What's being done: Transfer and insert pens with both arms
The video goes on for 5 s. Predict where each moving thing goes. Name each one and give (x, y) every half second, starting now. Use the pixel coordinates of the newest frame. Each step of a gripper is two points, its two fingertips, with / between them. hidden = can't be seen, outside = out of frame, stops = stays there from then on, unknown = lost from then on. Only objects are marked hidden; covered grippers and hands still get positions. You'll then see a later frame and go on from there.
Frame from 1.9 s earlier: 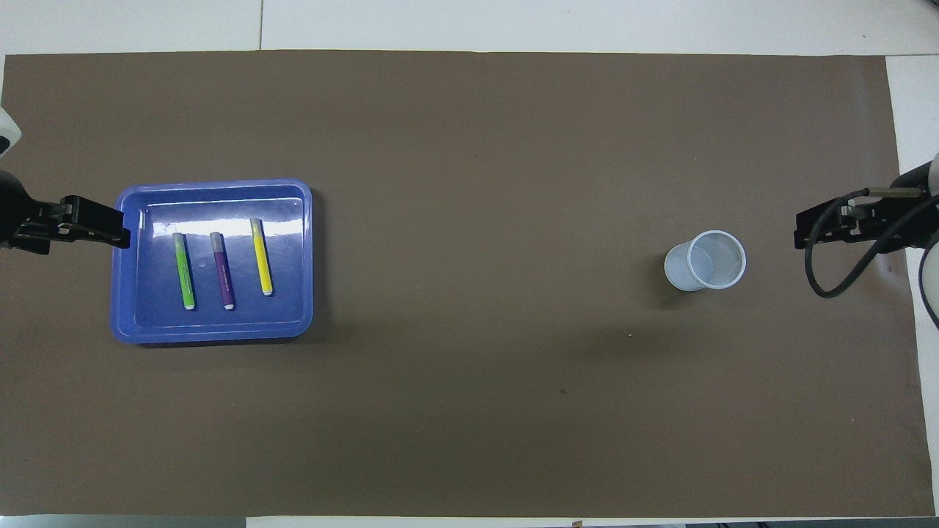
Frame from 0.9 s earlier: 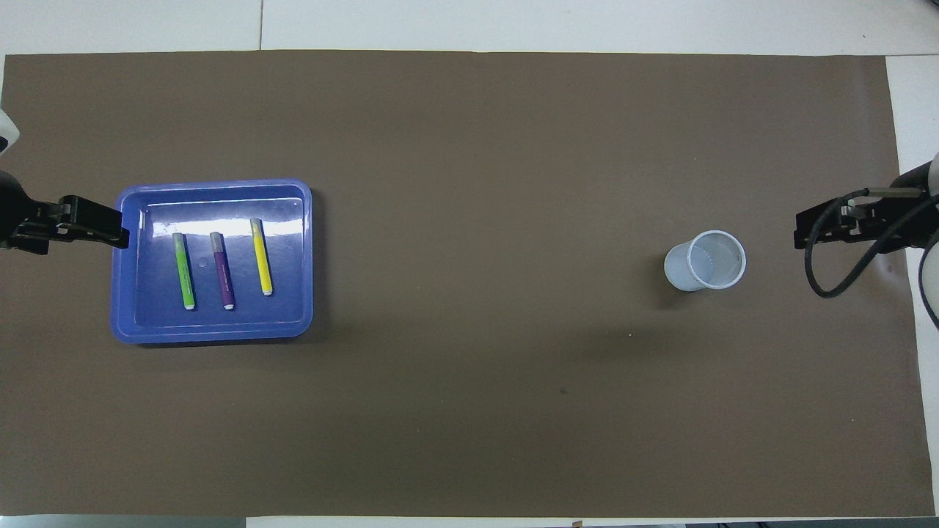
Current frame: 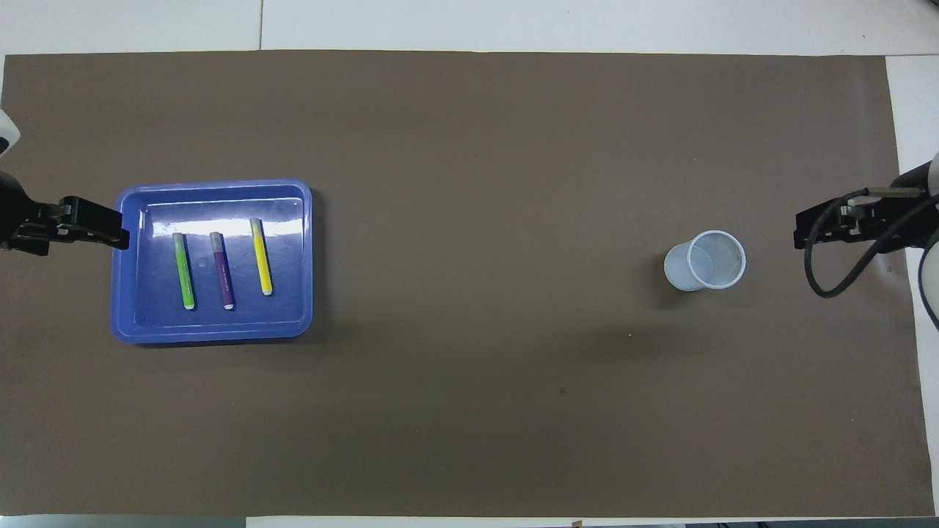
green pen: (183, 271) (183, 271) (183, 271) (183, 271) (183, 271) (183, 271) (183, 271) (182, 271) (175, 268) (189, 262) (229, 258)
robot's left gripper: (124, 241)/(49, 247) (130, 260)/(59, 268) (150, 274)/(90, 286) (185, 275)/(134, 286) (196, 276)/(148, 286) (199, 264)/(155, 273) (192, 262)/(166, 267) (187, 262)/(178, 264) (183, 260)/(174, 262) (191, 250)/(182, 253) (235, 251)/(227, 259)

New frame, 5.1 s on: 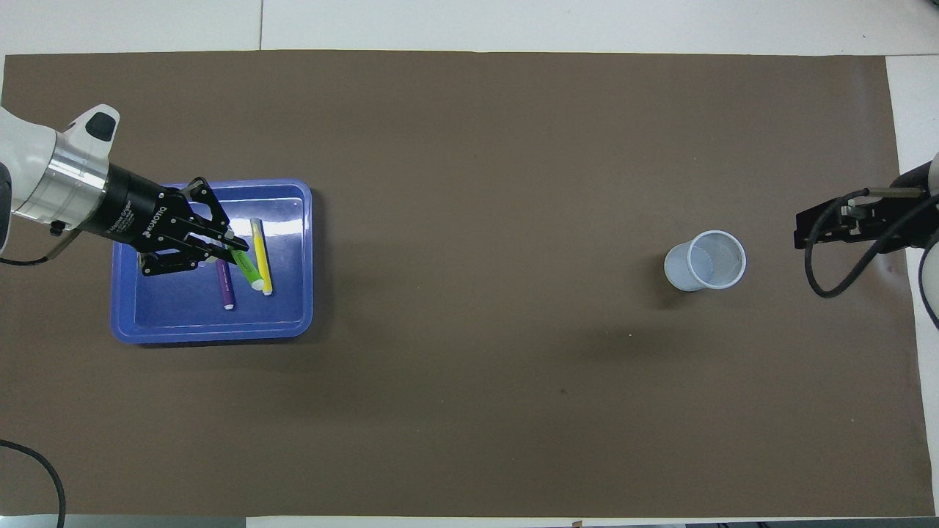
green pen: (239, 257) (294, 254) (343, 260) (405, 270) (441, 287) (458, 296) (459, 298) (455, 292) (475, 291) (584, 278) (744, 243)
robot's left gripper: (244, 248)/(238, 257) (310, 251)/(305, 262) (345, 251)/(340, 263) (403, 261)/(401, 274) (439, 289)/(438, 302) (450, 291)/(450, 305) (450, 290)/(450, 304) (447, 286)/(446, 300) (449, 287)/(449, 303) (436, 253)/(435, 326) (377, 224)/(383, 296)
robot's right gripper: (877, 246)/(799, 242) (838, 254)/(759, 259) (710, 270)/(646, 263) (569, 277)/(507, 248) (514, 287)/(461, 262) (505, 294)/(455, 272) (489, 298)/(451, 283) (480, 294)/(468, 289) (484, 296)/(472, 292) (622, 269)/(609, 269) (768, 236)/(756, 241)

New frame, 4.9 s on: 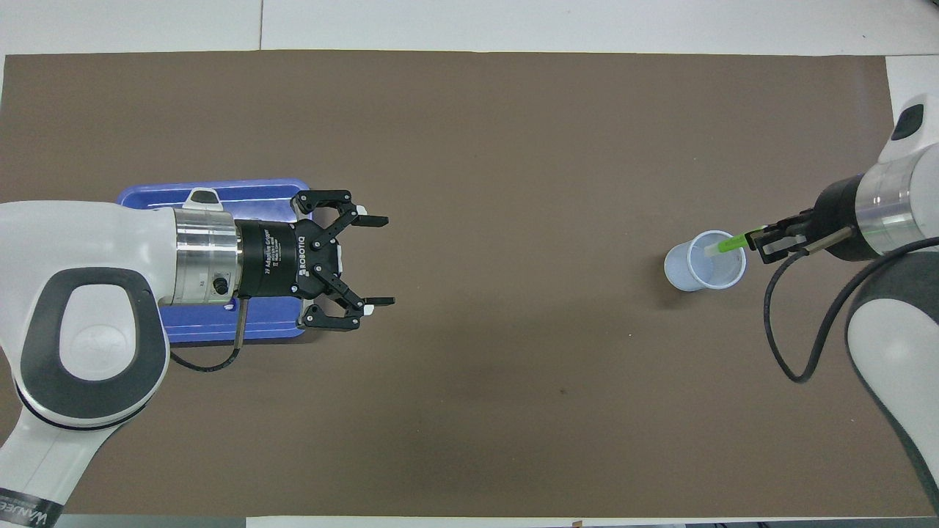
green pen: (739, 242) (749, 249) (734, 256) (723, 260) (723, 260) hidden hidden hidden hidden hidden hidden
robot's left gripper: (384, 225)/(391, 298) (366, 242)/(363, 311) (314, 269)/(287, 329) (255, 286)/(205, 323) (199, 297)/(138, 310) (199, 273)/(139, 278) (224, 256)/(173, 260) (229, 247)/(185, 256) (230, 250)/(194, 259) (219, 254)/(210, 256) (213, 250)/(204, 253)
robot's right gripper: (762, 237)/(749, 242) (767, 240)/(757, 245) (754, 249)/(739, 255) (760, 234)/(707, 256) (647, 245)/(599, 235) (547, 255)/(505, 215) (472, 268)/(431, 224) (461, 275)/(421, 232) stops

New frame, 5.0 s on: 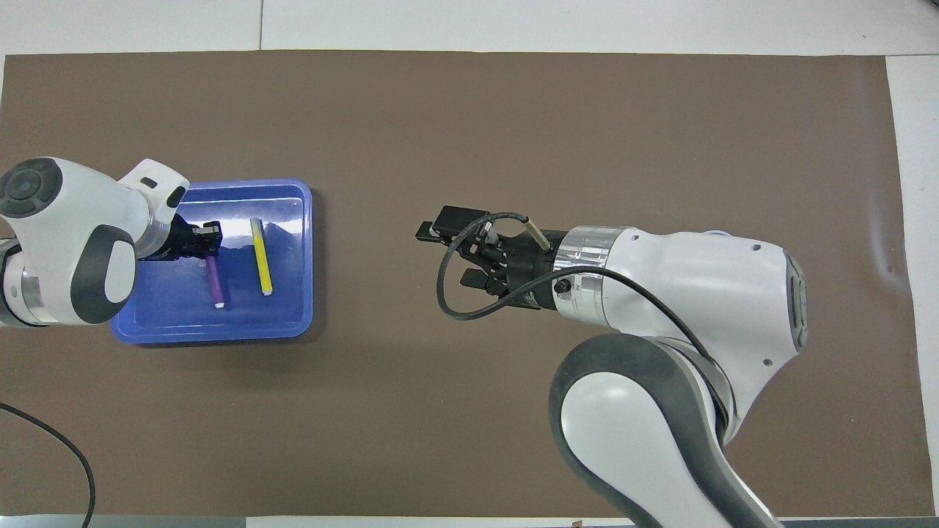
purple pen: (211, 268) (253, 261) (319, 254) (367, 270) (394, 283) (395, 284) (395, 285) (522, 265) (683, 232) (729, 237) (718, 255)
robot's left gripper: (214, 250)/(205, 253) (221, 239)/(212, 245) (311, 242)/(305, 252) (376, 268)/(372, 280) (383, 277)/(382, 290) (382, 279)/(380, 291) (381, 278)/(379, 290) (351, 239)/(335, 303) (288, 248)/(247, 291) (267, 247)/(218, 265) (277, 248)/(229, 259)
robot's right gripper: (462, 276)/(422, 233) (463, 277)/(423, 234) (458, 276)/(417, 235) (445, 281)/(403, 242) (431, 291)/(390, 259) (419, 284)/(396, 267) (418, 282)/(408, 275) (514, 267)/(502, 264) (719, 215)/(708, 221) (737, 228)/(727, 234) (722, 251)/(713, 257)

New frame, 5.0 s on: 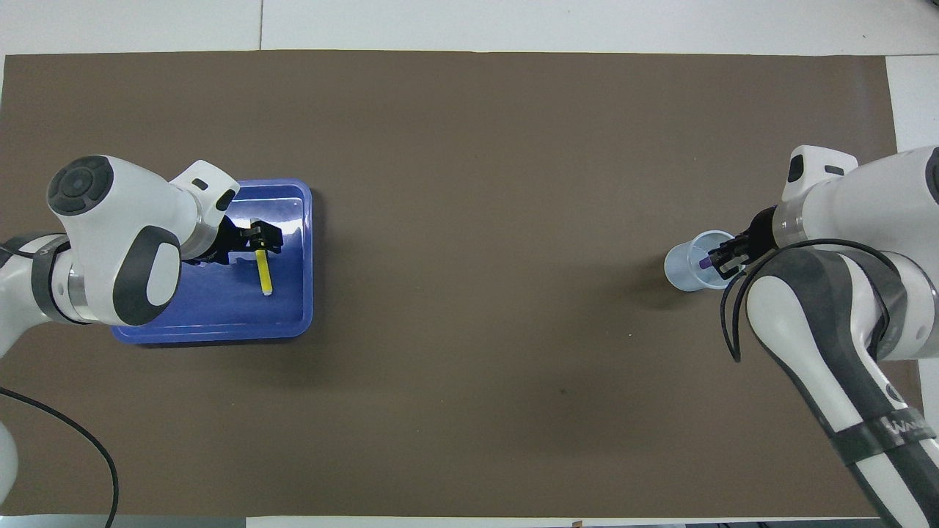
yellow pen: (261, 257) (261, 257) (261, 257) (253, 255) (276, 251) (350, 254) (408, 275) (419, 275) (422, 276) (424, 275) (430, 274)
robot's left gripper: (277, 248)/(230, 259) (282, 251)/(243, 259) (267, 253)/(258, 255) (258, 252)/(249, 255) (281, 242)/(273, 250) (354, 246)/(349, 259) (412, 277)/(410, 289) (417, 271)/(416, 284) stops
robot's right gripper: (721, 251)/(712, 258) (729, 245)/(700, 267) (740, 214)/(696, 251) (647, 234)/(594, 248) (562, 243)/(512, 228) (519, 231)/(485, 200) (470, 247)/(435, 218) (469, 264)/(434, 243) (468, 280)/(435, 264) (460, 277)/(440, 268) (458, 274)/(448, 269)

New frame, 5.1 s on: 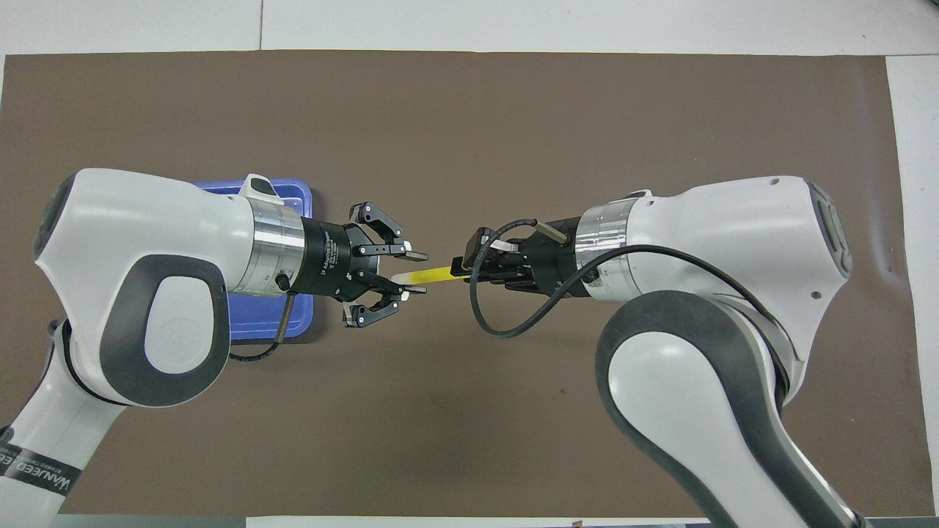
yellow pen: (431, 274) (568, 276) (695, 254) hidden hidden hidden (698, 263) stops
robot's left gripper: (422, 260)/(420, 289) (405, 232)/(403, 302) (357, 218)/(353, 286) (323, 236)/(295, 294) (269, 256)/(220, 291) (243, 254)/(194, 288) (237, 257)/(185, 287) (233, 259)/(179, 286) (210, 263)/(148, 279) (184, 268)/(111, 277) (176, 259)/(97, 267)
robot's right gripper: (465, 274)/(455, 269) (621, 262)/(609, 262) (727, 238)/(716, 246) (727, 246)/(718, 256) (727, 250)/(720, 260) (736, 240)/(711, 273) (740, 222)/(692, 274) (837, 256)/(763, 277) (921, 256)/(842, 264) (909, 246)/(830, 256) (928, 252)/(846, 262)

